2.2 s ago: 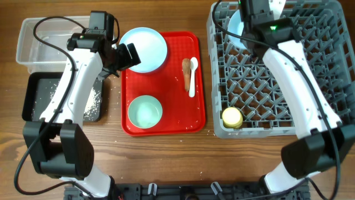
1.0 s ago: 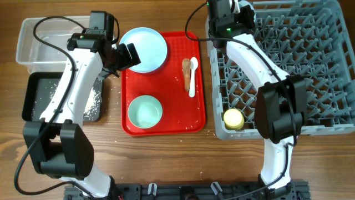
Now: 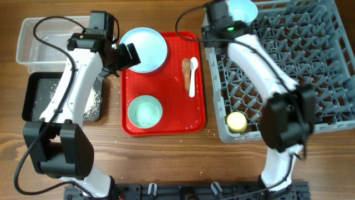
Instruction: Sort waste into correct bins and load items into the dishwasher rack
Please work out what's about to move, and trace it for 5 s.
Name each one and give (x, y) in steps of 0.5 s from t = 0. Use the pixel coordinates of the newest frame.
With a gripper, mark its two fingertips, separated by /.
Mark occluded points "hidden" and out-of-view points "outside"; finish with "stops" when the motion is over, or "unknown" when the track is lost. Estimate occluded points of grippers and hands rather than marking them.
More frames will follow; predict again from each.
light blue bowl: (242, 10) (240, 12) (237, 13) (237, 12) (242, 14) (237, 21) (230, 27) hidden hidden (223, 42) (223, 42)
robot's left gripper: (111, 71)/(136, 60) (111, 71)/(136, 60) (111, 71)/(136, 60) (111, 71)/(136, 60) (111, 71)/(136, 60) (111, 71)/(136, 60) (111, 71)/(136, 60) (111, 71)/(136, 60) (92, 72)/(113, 55) (65, 66)/(82, 43) (39, 42)/(62, 17)
robot's right gripper: (209, 33)/(232, 30) (241, 12)/(256, 24) (244, 23)/(247, 25) (263, 8)/(263, 9) (253, 16)/(253, 16) (250, 21)/(250, 21) (229, 35)/(240, 32) (210, 32)/(228, 27) (167, 63)/(184, 61) (155, 102)/(167, 100) (159, 103)/(159, 103)

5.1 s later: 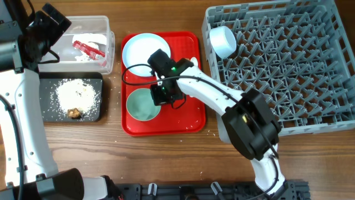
mint green bowl: (143, 104) (204, 51) (243, 52) (252, 55) (246, 59) (244, 61) (239, 64) (233, 70) (229, 74) stops
light blue plate: (146, 54) (146, 54) (146, 54) (146, 54) (146, 54) (146, 54) (146, 54) (146, 54) (146, 54) (146, 57) (149, 62)
yellow cup: (237, 122) (237, 122) (237, 122) (237, 122) (237, 122) (236, 122) (233, 120) (231, 118) stops
robot's right gripper: (160, 102)/(160, 102) (251, 50)/(251, 50) (273, 54)/(273, 54) (259, 53)/(259, 53) (251, 59)/(255, 57) (247, 63)/(253, 59) (224, 76)/(239, 68) (196, 65)/(223, 52) (160, 51)/(178, 52) (165, 64)/(174, 65) (172, 69)/(172, 69)

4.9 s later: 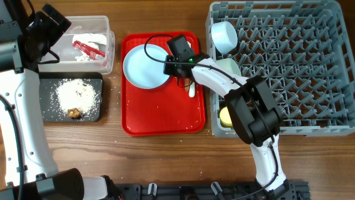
light blue plate: (147, 66) (158, 44) (255, 36) (251, 44) (246, 51) (244, 53) (242, 53) (242, 53) (244, 53) (244, 53) (250, 52)
robot's right gripper: (171, 68)/(171, 68) (185, 39)/(186, 39) (277, 32)/(277, 32) (290, 22)/(290, 21) (268, 31)/(275, 26) (257, 30)/(286, 17) (172, 37)/(196, 25) (186, 51)/(208, 46) (223, 43)/(246, 43) (207, 48)/(228, 43) (221, 51)/(243, 48)

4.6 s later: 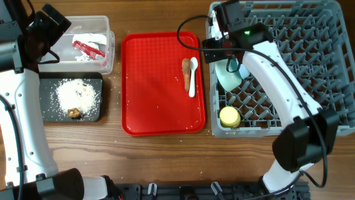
light blue plate: (244, 53) (252, 52) (257, 51) (258, 50) stops
carrot: (186, 74) (186, 74) (186, 74) (186, 74) (186, 74) (186, 74) (186, 74) (185, 75) (172, 79) (167, 79) (167, 79)
robot's left gripper: (39, 43)/(61, 18) (39, 43)/(61, 18) (39, 43)/(61, 18) (39, 43)/(61, 18) (39, 43)/(61, 18) (39, 43)/(61, 17) (39, 42)/(61, 17) (39, 42)/(61, 17) (40, 44)/(62, 19) (114, 48)/(141, 44) (147, 62)/(170, 71)
robot's right gripper: (207, 53)/(228, 47) (225, 50)/(247, 48) (242, 40)/(266, 42) (189, 42)/(210, 41) (184, 53)/(202, 53) (180, 57)/(198, 57) (179, 65)/(193, 65) (177, 70)/(191, 71) (153, 86)/(167, 84) (227, 11)/(253, 17) (228, 22)/(256, 29)

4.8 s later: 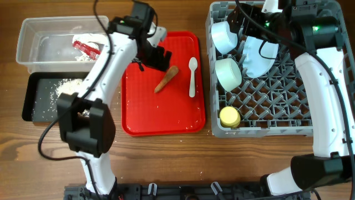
carrot: (167, 79) (167, 79) (167, 79) (167, 79) (164, 78) (138, 82) (107, 87) (75, 92) (69, 93) stops
robot's left gripper: (145, 60)/(168, 67) (147, 59)/(170, 68) (147, 57)/(169, 69) (154, 66)/(171, 77) (163, 76)/(166, 78) (151, 69)/(153, 70) (53, 73)/(54, 71) (61, 100)/(67, 85) (40, 79)/(58, 54) (65, 63)/(90, 45) (65, 63)/(90, 45)
robot's right gripper: (228, 19)/(256, 26) (228, 24)/(256, 31) (228, 26)/(256, 34) (228, 26)/(256, 34) (228, 26)/(256, 34) (229, 26)/(257, 34) (229, 26)/(257, 34) (229, 26)/(257, 34) (187, 31)/(214, 33) (181, 65)/(195, 66) (187, 70)/(196, 71)

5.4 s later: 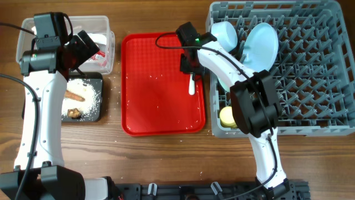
white plastic spoon: (192, 74) (198, 61) (220, 52) (283, 79) (266, 103) stops
robot's right gripper: (191, 71)/(195, 71) (190, 72)/(192, 72) (218, 43)/(221, 43) (296, 80)/(298, 82) (270, 82)/(281, 93) (275, 99)/(306, 109) (277, 98)/(314, 100) (258, 102)/(291, 98) (254, 102)/(284, 98) stops

